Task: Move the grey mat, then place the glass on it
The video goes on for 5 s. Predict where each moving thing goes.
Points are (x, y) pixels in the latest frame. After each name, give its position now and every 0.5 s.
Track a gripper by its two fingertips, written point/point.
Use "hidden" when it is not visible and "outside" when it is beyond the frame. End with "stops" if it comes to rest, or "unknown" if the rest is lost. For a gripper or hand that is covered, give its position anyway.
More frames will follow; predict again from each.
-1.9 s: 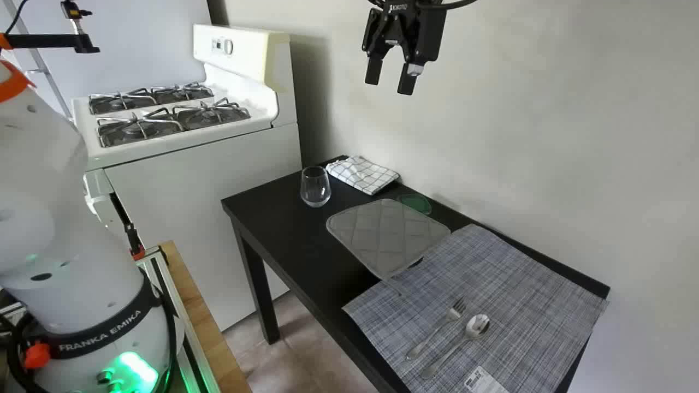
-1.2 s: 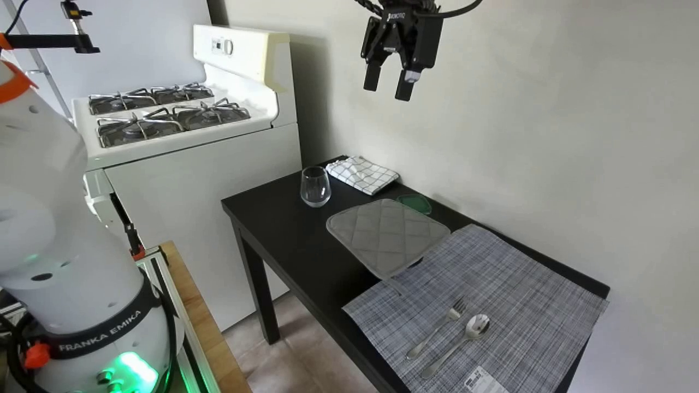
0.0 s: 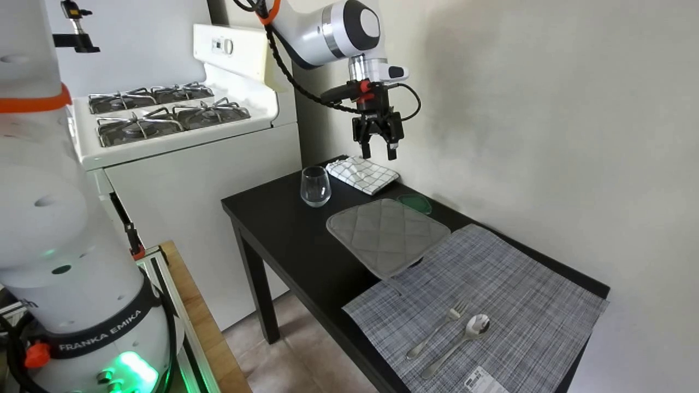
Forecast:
grey quilted mat: (388, 235) (388, 235) (388, 235) (388, 235) (388, 235) (389, 236) (383, 232) (365, 220) (348, 208) (337, 195) (333, 186)
gripper: (393, 159)/(369, 159) (376, 179)/(352, 178) (371, 204)/(348, 203) (373, 210)/(350, 209) (374, 214)/(356, 213) (372, 216)/(367, 216) (372, 209)/(370, 209) (368, 185)/(366, 186) (347, 171)/(345, 172) (337, 160)/(335, 160) (334, 155)/(332, 155)

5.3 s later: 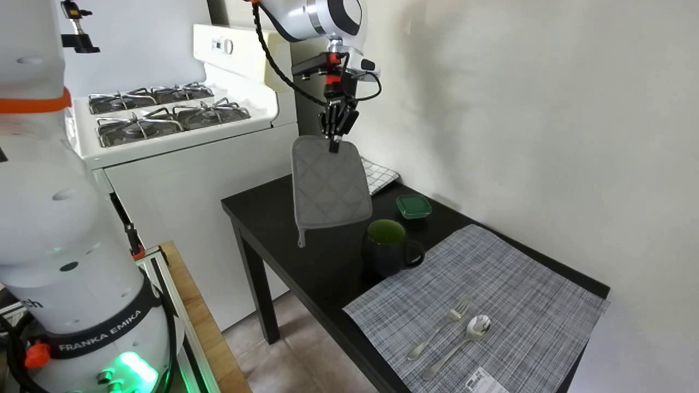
grey quilted mat: (330, 183) (336, 195) (344, 204) (348, 215) (351, 227) stops
gripper: (335, 153)/(333, 153) (340, 167)/(337, 167) (347, 173)/(344, 173) (345, 180)/(343, 180) (350, 180)/(336, 180) (354, 171)/(329, 171) (355, 164)/(330, 162) (343, 172)/(318, 167) (341, 180)/(315, 174) (339, 183)/(313, 177) (332, 187)/(319, 184)

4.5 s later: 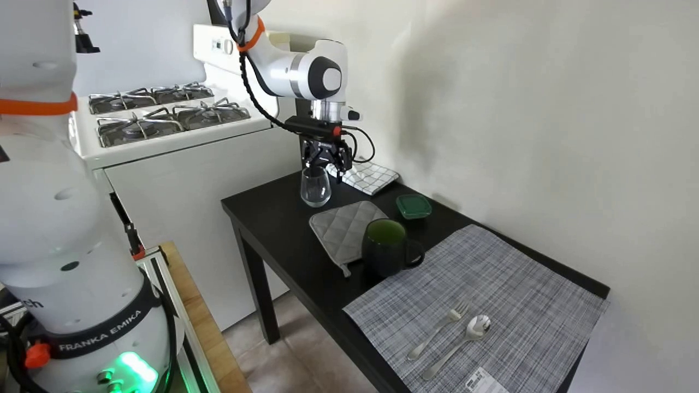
clear stemless glass: (316, 187) (316, 187) (316, 187) (318, 185) (326, 180) (332, 184) (336, 197) (342, 205) (346, 208) (350, 208) (352, 208)
gripper: (339, 183)/(314, 176) (332, 187)/(319, 183) (327, 187)/(325, 187) (328, 187)/(326, 187) (342, 177)/(340, 176) (342, 183)/(341, 183) (349, 196)/(348, 196) (354, 204)/(353, 204) (357, 204)/(356, 204) stops

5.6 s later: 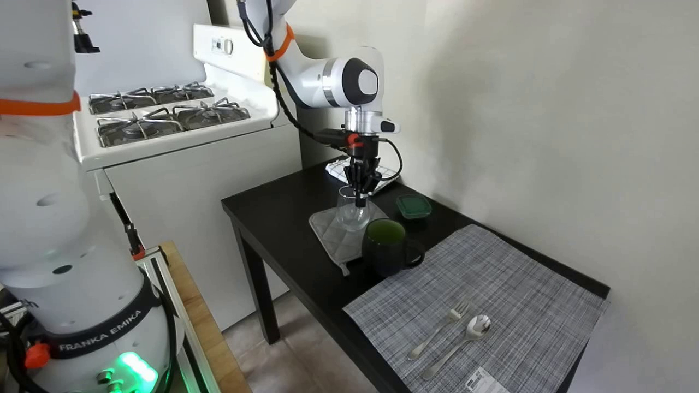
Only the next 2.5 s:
gripper: (362, 207)/(361, 206) (360, 204)/(359, 204) (363, 202)/(353, 198) (371, 183)/(352, 176) (371, 160)/(351, 154) (369, 141)/(350, 135)

